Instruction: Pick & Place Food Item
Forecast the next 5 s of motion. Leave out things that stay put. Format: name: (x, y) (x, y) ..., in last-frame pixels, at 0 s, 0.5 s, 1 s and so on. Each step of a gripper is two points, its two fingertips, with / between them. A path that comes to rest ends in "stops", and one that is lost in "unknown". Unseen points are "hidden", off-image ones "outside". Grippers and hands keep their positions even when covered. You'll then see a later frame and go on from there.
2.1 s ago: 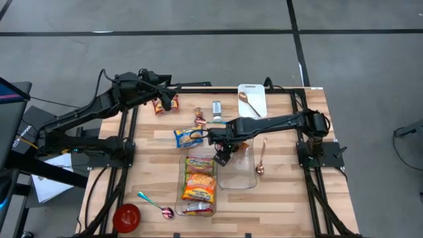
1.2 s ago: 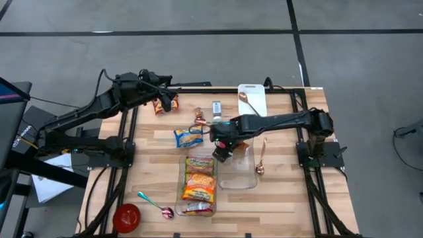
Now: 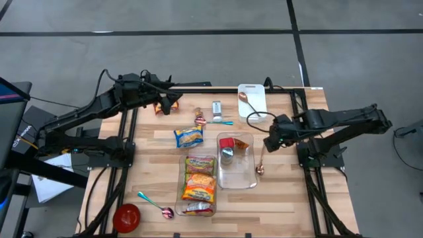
silver-lidded shaker: (227, 155) (227, 155) (227, 155) (227, 155) (227, 155) (227, 155) (227, 155) (227, 155) (228, 155) (234, 155) (240, 154)
red spice tin: (227, 144) (227, 144) (227, 144) (227, 144) (227, 144) (227, 144) (227, 144) (227, 144) (228, 143) (232, 143) (237, 143)
robot's right gripper: (270, 144)/(282, 139) (267, 150)/(281, 149) (264, 161)/(274, 162) (261, 161)/(268, 163) (260, 158)/(267, 160) (260, 159)/(267, 161) (260, 160)/(266, 161) (258, 161)/(264, 163) (265, 161)/(270, 162) (267, 160)/(272, 160) (268, 156)/(273, 157)

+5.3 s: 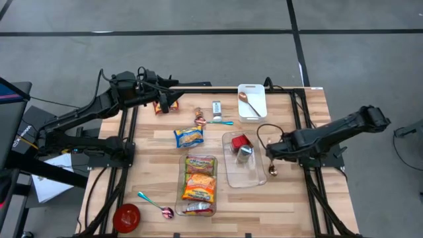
robot's right gripper: (281, 158)/(285, 159) (283, 161)/(287, 161) (276, 168)/(280, 168) (282, 163)/(286, 163) (277, 163)/(281, 163) (275, 161)/(278, 162) (273, 152)/(276, 153) (271, 147)/(274, 148) (273, 149)/(277, 149) (270, 160)/(273, 161) (273, 161)/(277, 162)

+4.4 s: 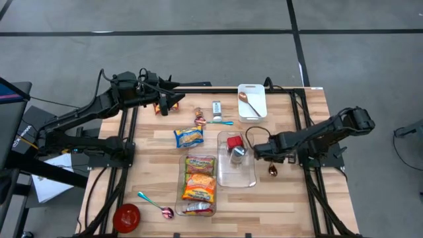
copper spoon: (271, 159) (271, 159) (271, 159) (272, 159) (269, 145) (266, 132) (264, 115) (261, 99) (257, 88) (251, 97) (252, 98)
robot's left gripper: (180, 84)/(185, 94) (180, 84)/(185, 94) (180, 84)/(185, 94) (180, 84)/(185, 94) (180, 84)/(185, 94) (179, 83)/(185, 92) (179, 83)/(184, 91) (185, 88)/(191, 96) (193, 93)/(199, 101) stops
robot's right gripper: (269, 159)/(273, 160) (273, 161)/(277, 161) (273, 161)/(275, 161) (274, 161)/(274, 161) (271, 152)/(271, 152) (264, 133)/(264, 133) (261, 120)/(261, 120) (260, 100)/(260, 100) (254, 91)/(254, 91) (251, 99)/(251, 99) (253, 101)/(253, 101)

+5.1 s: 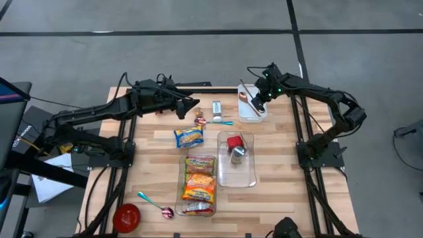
robot's left gripper: (193, 92)/(199, 100) (193, 92)/(199, 99) (193, 92)/(199, 99) (193, 92)/(199, 99) (193, 92)/(199, 100) (193, 93)/(199, 101) (194, 98)/(200, 107) (196, 109)/(200, 119) (187, 135)/(190, 145) (171, 145)/(178, 146) (172, 145)/(176, 142)
robot's right gripper: (253, 101)/(253, 101) (253, 103)/(253, 103) (253, 103)/(255, 102) (253, 100)/(257, 98) (257, 91)/(261, 89) (264, 93)/(266, 91) (263, 101)/(266, 99) (262, 103)/(264, 101) stops

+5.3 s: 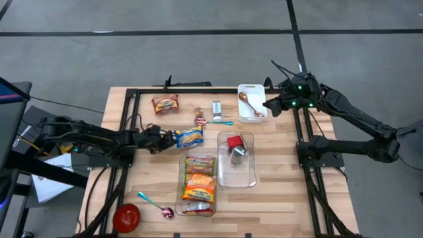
blue ramen packet: (189, 137) (190, 137) (193, 134) (195, 126) (195, 138) (195, 154) (199, 168) (206, 180) (205, 190) (204, 195) (198, 199)
robot's left gripper: (174, 144)/(178, 142) (179, 142)/(182, 140) (182, 138)/(183, 138) (192, 121)/(192, 121) (203, 124)/(203, 124) (196, 149)/(196, 149) (193, 164)/(193, 164) (203, 179)/(203, 179) (203, 188)/(203, 188) (200, 194)/(201, 194) (193, 210)/(193, 211)

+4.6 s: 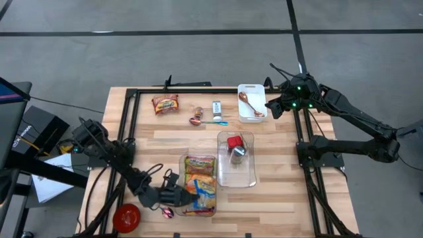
blue ramen packet: (204, 196) (198, 199) stops
robot's left gripper: (200, 197)/(200, 197) (193, 211)/(193, 211) (184, 187)/(184, 187) (164, 171)/(164, 171) (171, 171)/(171, 171) (174, 170)/(174, 170) (170, 178)/(170, 179) (157, 201)/(157, 202) (155, 202)/(151, 209) (158, 203)/(155, 209) (160, 204)/(158, 210)

